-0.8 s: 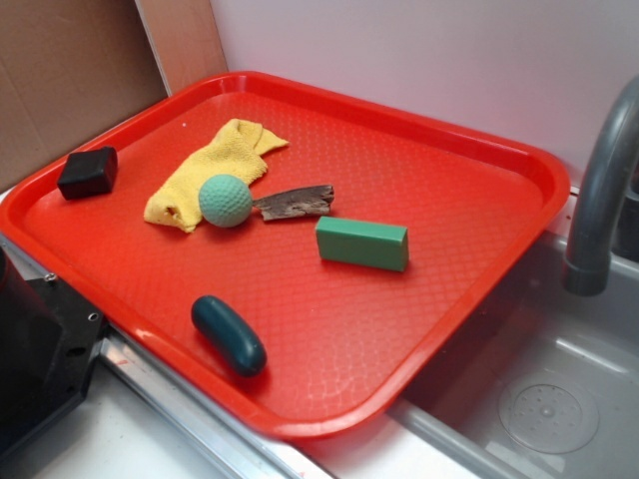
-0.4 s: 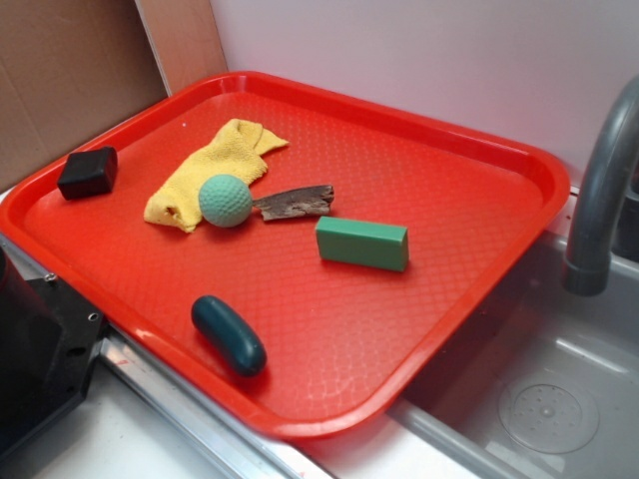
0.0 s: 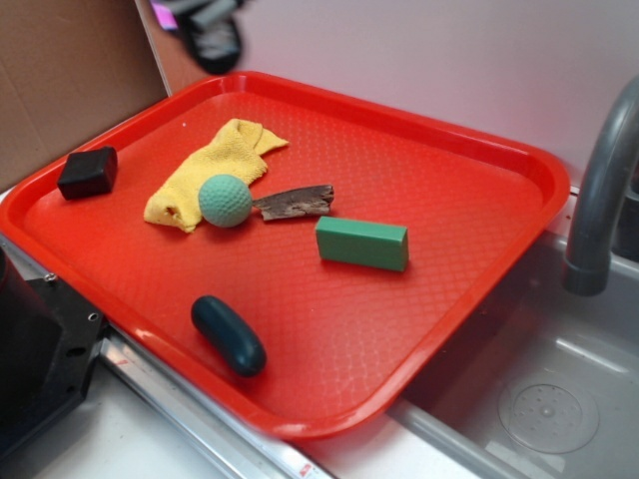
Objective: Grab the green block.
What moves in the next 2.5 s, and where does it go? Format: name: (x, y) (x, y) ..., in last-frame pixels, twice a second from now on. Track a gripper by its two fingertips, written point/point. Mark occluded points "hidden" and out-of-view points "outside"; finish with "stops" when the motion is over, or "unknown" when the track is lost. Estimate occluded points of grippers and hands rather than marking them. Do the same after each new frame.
green rectangular block: (361, 243) (361, 244) (360, 247) (353, 236) (297, 213) (156, 57)
robot's right gripper: (202, 49)/(230, 75) (352, 189)/(341, 247) (382, 252)/(366, 310) (382, 260)/(375, 294) (311, 211)/(310, 241) (150, 29)/(168, 41)

